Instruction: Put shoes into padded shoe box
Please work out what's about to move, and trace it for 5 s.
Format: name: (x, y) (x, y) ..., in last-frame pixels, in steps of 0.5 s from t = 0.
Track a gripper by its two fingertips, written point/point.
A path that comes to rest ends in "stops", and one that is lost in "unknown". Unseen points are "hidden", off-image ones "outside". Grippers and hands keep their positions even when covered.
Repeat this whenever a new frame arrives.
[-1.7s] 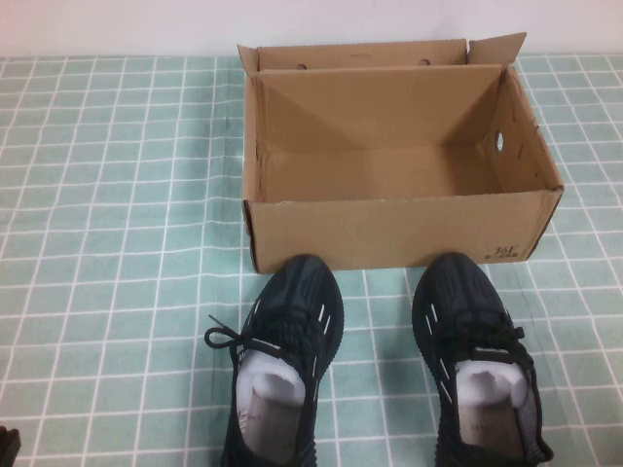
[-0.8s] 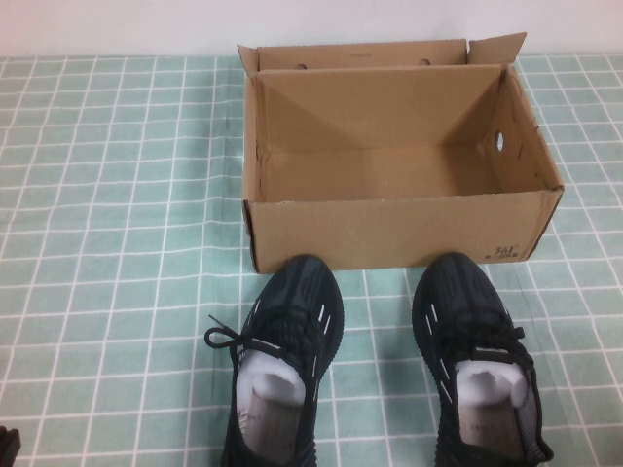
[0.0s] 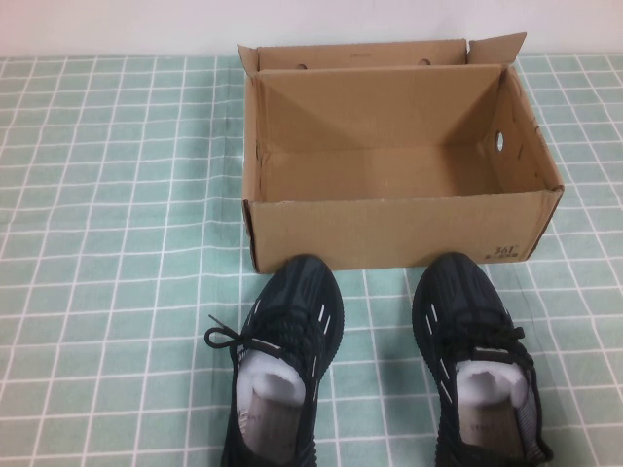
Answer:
black knit sneaker: (477, 368) (477, 368) (477, 368) (477, 368) (477, 368) (477, 368) (477, 368) (477, 368) (473, 375) (420, 293) (332, 98)
robot's right gripper: outside outside outside outside outside outside (558, 310)/(563, 306) (488, 355)/(504, 313) (476, 315)/(476, 314) (440, 171)/(440, 171) outside

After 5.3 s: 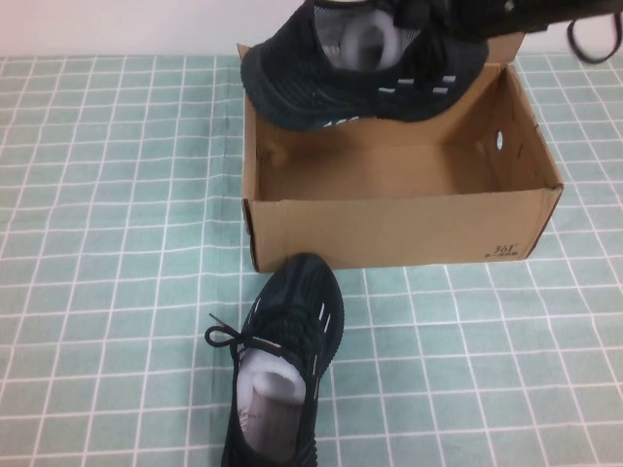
black knit sneaker: (360, 70) (380, 112) (383, 129) (384, 152) stops
robot's right gripper: outside (416, 4)/(417, 4) (410, 33)/(410, 33) outside outside outside outside outside outside outside outside

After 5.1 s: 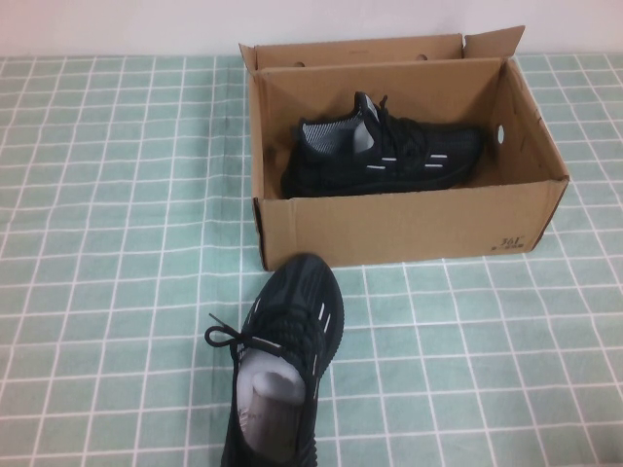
black knit sneaker: (282, 368) (282, 368) (282, 368) (282, 366) (281, 364) (416, 277) (476, 124) (449, 113) (440, 138) (432, 142) (428, 145)
robot's left gripper: outside outside (124, 219)/(128, 226) (248, 287)/(256, 334) (268, 322)/(272, 338) (373, 242)/(373, 243) outside (484, 55)/(484, 54) (477, 84)/(477, 83) (460, 92)/(461, 92) (453, 97)/(453, 96)

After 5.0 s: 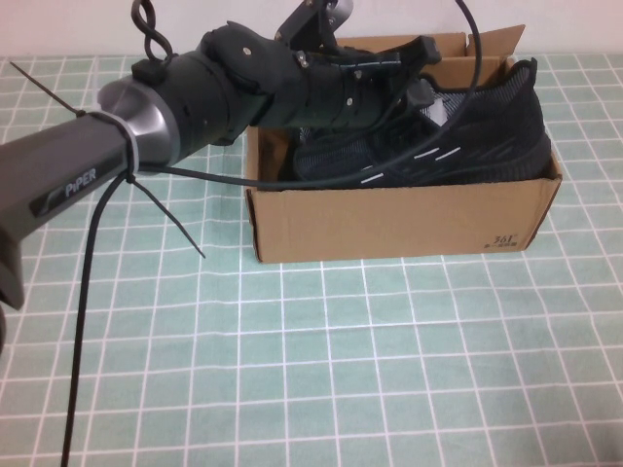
black knit sneaker: (378, 151) (375, 143) (373, 136) (370, 128) stops
black knit sneaker: (428, 145) (414, 152) (400, 159) (386, 166) stops
brown cardboard shoe box: (394, 148) (390, 145) (386, 142) stops
robot's left gripper: (453, 97)/(453, 96) (439, 110)/(440, 110) (430, 167)/(430, 167) (423, 165)/(439, 160) outside/(426, 1) (265, 49)/(266, 49) (128, 270)/(128, 270) (53, 213)/(53, 213) outside outside outside

